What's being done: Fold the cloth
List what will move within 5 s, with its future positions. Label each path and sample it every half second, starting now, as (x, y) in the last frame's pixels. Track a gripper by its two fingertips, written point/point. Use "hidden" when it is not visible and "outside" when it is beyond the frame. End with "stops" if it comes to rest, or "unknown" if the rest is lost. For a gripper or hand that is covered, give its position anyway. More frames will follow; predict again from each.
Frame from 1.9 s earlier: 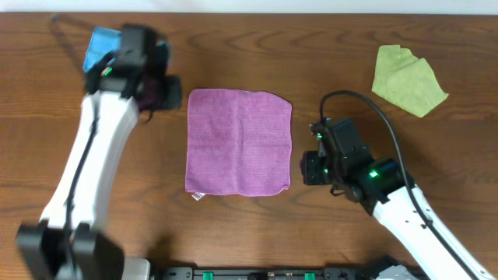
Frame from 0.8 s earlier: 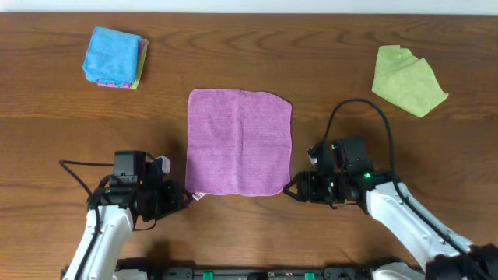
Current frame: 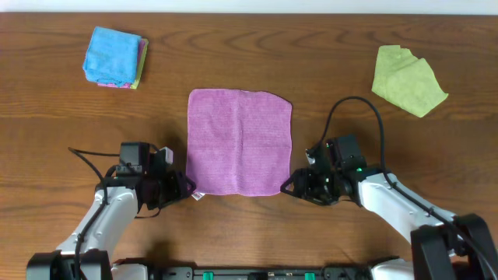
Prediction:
purple cloth: (239, 142) (239, 142) (239, 142) (239, 142) (239, 139) (240, 131) (240, 122) (242, 118) (242, 114) (243, 100) (243, 98)
robot's left gripper: (182, 191)/(194, 186) (182, 190)/(194, 185) (182, 189)/(194, 184) (186, 185)/(189, 183) (194, 180)/(195, 180) (190, 146)/(191, 146) (189, 133)/(189, 132) (187, 126)/(188, 126) (194, 103)/(194, 103) (194, 74)/(194, 74) (188, 85)/(189, 84)
robot's right gripper: (282, 189)/(295, 194) (281, 185)/(292, 190) (279, 184)/(288, 189) (284, 186)/(284, 186) (281, 184)/(281, 184) (280, 152)/(280, 152) (293, 148)/(293, 148) (296, 134)/(296, 134) (286, 121)/(286, 121) (288, 82)/(288, 82) (295, 93)/(295, 93)

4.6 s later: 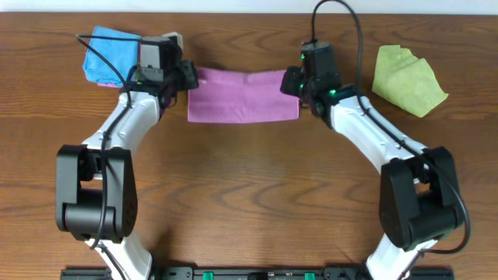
purple cloth: (244, 96) (243, 99) (243, 99) (244, 100) (244, 100) (244, 100) (244, 100) (244, 100) (244, 100) (244, 100) (251, 105)
robot's left gripper: (189, 68)/(190, 67) (188, 90)/(189, 90) (186, 100)/(187, 100) (169, 97)/(197, 93) (193, 73)/(194, 73) (200, 90)/(201, 90) (201, 96)/(201, 96) (201, 97)/(201, 97) stops
robot's right gripper: (292, 75)/(292, 75) (294, 98)/(294, 98) (294, 104)/(294, 104) (283, 98)/(307, 103) (299, 98)/(299, 98) (305, 99)/(305, 99) (297, 96)/(315, 99) (290, 93)/(300, 102) (283, 92)/(292, 102) (282, 98)/(283, 99) (282, 97)/(282, 97)

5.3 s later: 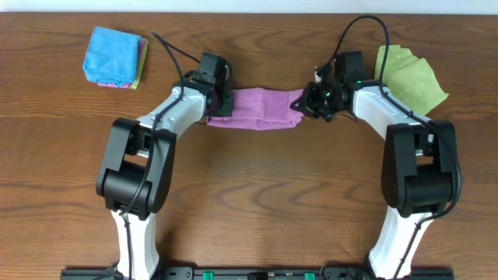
purple cloth: (256, 108) (256, 105) (256, 106) (258, 108) (251, 110) (247, 112) (242, 112) (232, 112) (221, 112) (218, 113) (216, 116)
robot's left gripper: (222, 107)/(222, 107) (224, 108)/(225, 108) (224, 110)/(224, 110) (224, 111)/(224, 111) (225, 112)/(225, 112) (224, 112)/(225, 112) (166, 55)/(166, 55) (110, 77)/(111, 77) stops
robot's right gripper: (292, 106)/(292, 106) (288, 92)/(288, 92) (297, 101)/(297, 101) (301, 100)/(301, 100) (280, 107)/(280, 107) (275, 105)/(275, 105) (271, 105)/(271, 105) (248, 113)/(248, 113) (224, 99)/(224, 99) (207, 117)/(207, 117) (200, 131)/(218, 118)

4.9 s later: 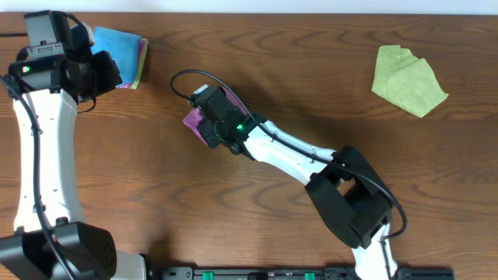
purple cloth: (216, 116) (216, 116) (214, 117) (213, 118) (211, 119) (209, 119) (209, 119) (209, 119) (207, 120) stops
robot's right gripper: (203, 127)/(215, 118) (184, 144)/(203, 128) (176, 140)/(194, 124) (207, 122)/(223, 109) (207, 125)/(220, 114) (202, 128)/(212, 121) (199, 122)/(207, 117) (204, 115)/(204, 115) (192, 120)/(192, 120) (185, 125)/(185, 125) (180, 125)/(203, 112)

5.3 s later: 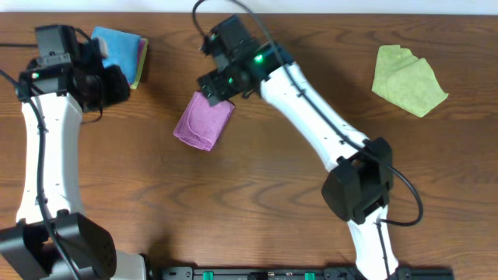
purple cloth: (204, 121) (204, 121) (204, 121) (204, 121) (204, 121) (206, 119) (208, 107) (151, 39) (119, 46) (107, 53) (105, 42)
robot's left gripper: (127, 94)/(133, 92) (139, 133)/(149, 131) (160, 167)/(172, 160) (183, 161)/(198, 142) (193, 152)/(202, 125) (200, 140)/(207, 116) (205, 113)/(205, 113) (157, 32)/(157, 31) (114, 49)/(114, 49) (107, 55)/(108, 55) (104, 46)/(104, 46)
robot's right gripper: (208, 92)/(239, 77) (264, 76)/(301, 56) (298, 80)/(335, 62) (280, 96)/(314, 78) (279, 95)/(313, 78) (281, 96)/(312, 80) (285, 101)/(311, 87) (286, 101)/(309, 89) (285, 98)/(307, 86) stops

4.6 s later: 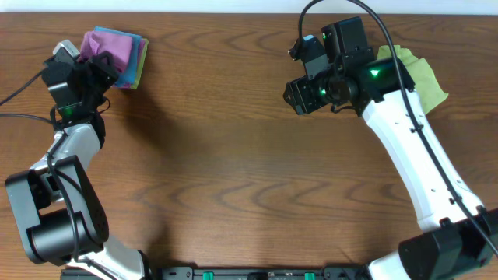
purple cloth: (106, 53) (105, 39) (108, 45) (107, 51) (106, 56) stops
robot's left gripper: (106, 53)/(106, 52) (105, 43)/(105, 42) (110, 56)/(111, 55) (94, 70)/(111, 48) (92, 86)/(106, 63) (81, 106)/(101, 81) (82, 111)/(121, 98) (99, 164)/(143, 156) (98, 162)/(142, 154) (96, 166)/(141, 157) (74, 158)/(128, 154)
robot's right gripper: (285, 97)/(307, 87) (285, 94)/(306, 85) (285, 94)/(306, 86) (285, 94)/(306, 86) (285, 93)/(306, 85) (285, 93)/(306, 85) (314, 116)/(343, 105) (352, 184)/(401, 167) stops

